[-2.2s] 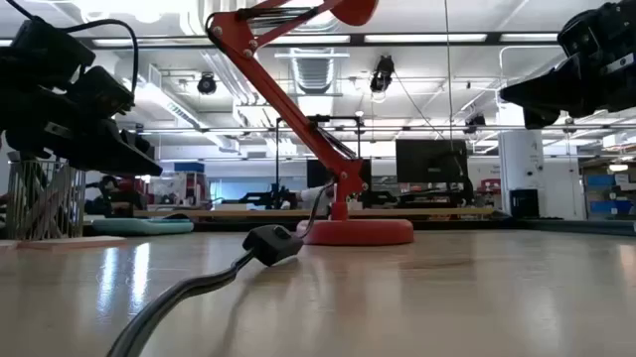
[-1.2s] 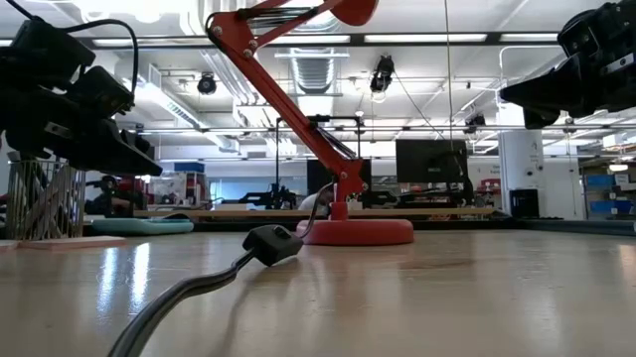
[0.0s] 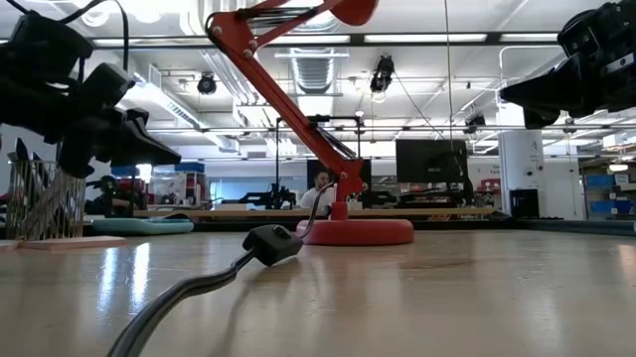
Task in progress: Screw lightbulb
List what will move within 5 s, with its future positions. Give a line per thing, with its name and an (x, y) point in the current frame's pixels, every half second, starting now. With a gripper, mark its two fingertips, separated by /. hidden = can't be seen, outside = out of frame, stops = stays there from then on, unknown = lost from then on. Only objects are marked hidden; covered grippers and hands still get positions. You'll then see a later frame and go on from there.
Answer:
red desk lamp: (308, 123) (308, 123) (308, 123) (308, 123) (308, 123) (308, 123) (308, 123) (307, 122) (306, 121) (304, 120) (276, 107)
robot's left gripper: (179, 161)/(179, 161) (179, 163)/(179, 163) (193, 80)/(193, 80) (186, 35)/(186, 35) outside outside outside (326, 8)/outside (319, 26)/(340, 8) (329, 10)/(331, 8) outside

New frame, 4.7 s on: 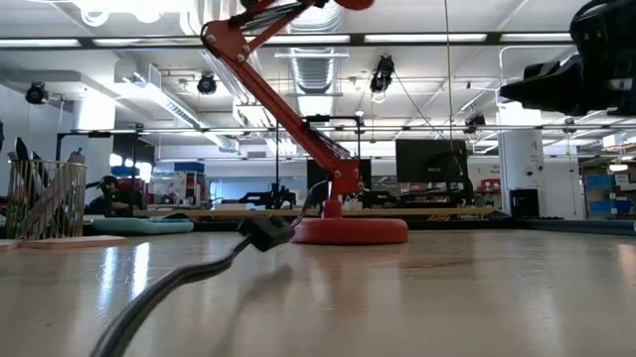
red desk lamp: (303, 119) (258, 99) (298, 104) (316, 115) (323, 138) (330, 161) (336, 181) (343, 187) stops
robot's left gripper: outside outside (319, 62)/(320, 64) (306, 129)/(307, 132) (309, 190)/(309, 199) (307, 169)/(305, 192) (289, 157)/(282, 185) (311, 148)/(316, 169) (329, 196)/(339, 224) (335, 199)/(339, 216) (334, 196)/(335, 206)
robot's right gripper: (503, 94)/(502, 94) (503, 86)/(502, 87) (496, 54)/(496, 55) (495, 46)/(494, 48) (499, 68)/(483, 79) (470, 117)/(457, 121) (475, 174)/(453, 169) (461, 83)/(444, 93) (443, 127)/(436, 133) (441, 139)/(433, 144) (442, 137)/(433, 144)

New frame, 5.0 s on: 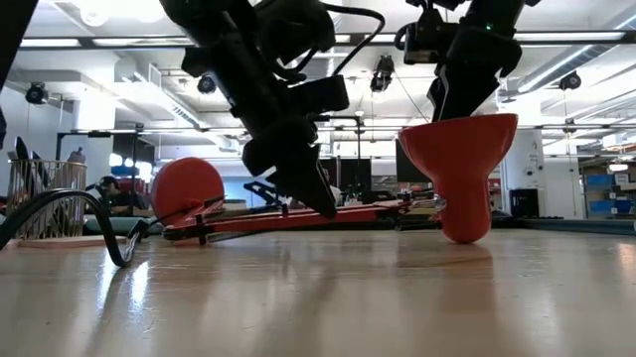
robot's left gripper: (334, 196)/(335, 206) (334, 223)/(332, 237) (331, 235)/(330, 244) (332, 232)/(330, 243) (332, 227)/(331, 239) (333, 227)/(330, 243) (334, 190)/(334, 209) (346, 113)/(360, 123) (301, 115)/(313, 121) outside outside
robot's right gripper: (442, 137)/(433, 144) (442, 137)/(433, 143) (433, 142)/(430, 145) (434, 149)/(438, 150) (443, 150)/(449, 151) (484, 51)/(476, 75) (634, 50)/(589, 80) outside outside outside outside

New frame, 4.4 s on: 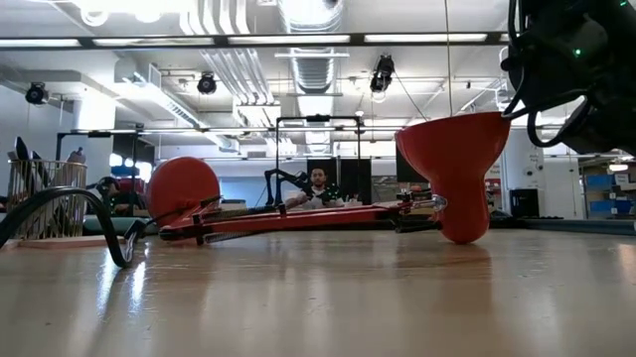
white light bulb: hidden hidden hidden (634, 194) (605, 198) (557, 199) (526, 180) (506, 125) (455, 37) (420, 15) (400, 37)
robot's left gripper: outside outside outside outside outside outside outside outside outside (329, 59)/(353, 28) (349, 85)/(362, 59)
robot's right gripper: outside outside outside outside outside/(634, 177) (621, 222)/(551, 207) (593, 263)/(547, 250) (584, 135)/(552, 149) outside (406, 48)/(404, 65) (396, 59)/(395, 71)

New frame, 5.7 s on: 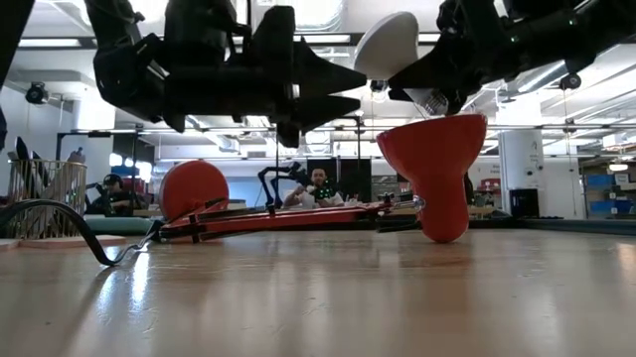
white light bulb: (396, 60) (396, 68) (407, 80) (416, 90) (416, 104) (418, 110) (421, 116) (425, 119) (430, 121) (434, 120) (441, 119)
robot's left gripper: (360, 105)/(365, 84) (361, 98)/(365, 82) (391, 99)/(398, 86) (389, 109)/(395, 96) (391, 117)/(398, 105) (410, 125)/(420, 117) (398, 134)/(409, 128) (395, 140)/(406, 134) (396, 140)/(406, 134) (394, 139)/(405, 135) (392, 142)/(402, 138)
robot's right gripper: (391, 84)/(391, 93) (391, 94)/(390, 102) (398, 106)/(395, 114) (415, 115)/(408, 128) (433, 102)/(423, 117) (449, 95)/(438, 108) (451, 107)/(440, 118) (462, 92)/(450, 107) (455, 66)/(446, 84) (409, 87)/(412, 100) (425, 76)/(421, 94)

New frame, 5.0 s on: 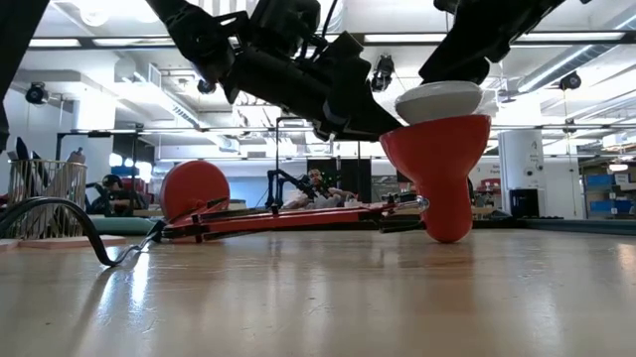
robot's left gripper: (392, 142)/(402, 138) (359, 92)/(369, 85) (393, 102)/(413, 97) (391, 107)/(411, 105) (387, 113)/(406, 111) (378, 128)/(395, 130) (382, 123)/(399, 124) (372, 126)/(387, 129) (380, 112)/(389, 109) (377, 105)/(386, 96) (363, 97)/(367, 88)
robot's right gripper: (425, 76)/(421, 94) (421, 78)/(420, 94) (419, 78)/(419, 94) (469, 84)/(470, 90) (471, 106)/(476, 112) (482, 94)/(484, 108) (470, 117)/(479, 120) (486, 112)/(492, 120) (488, 107)/(493, 111) (504, 112)/(497, 113) (495, 115)/(491, 114)

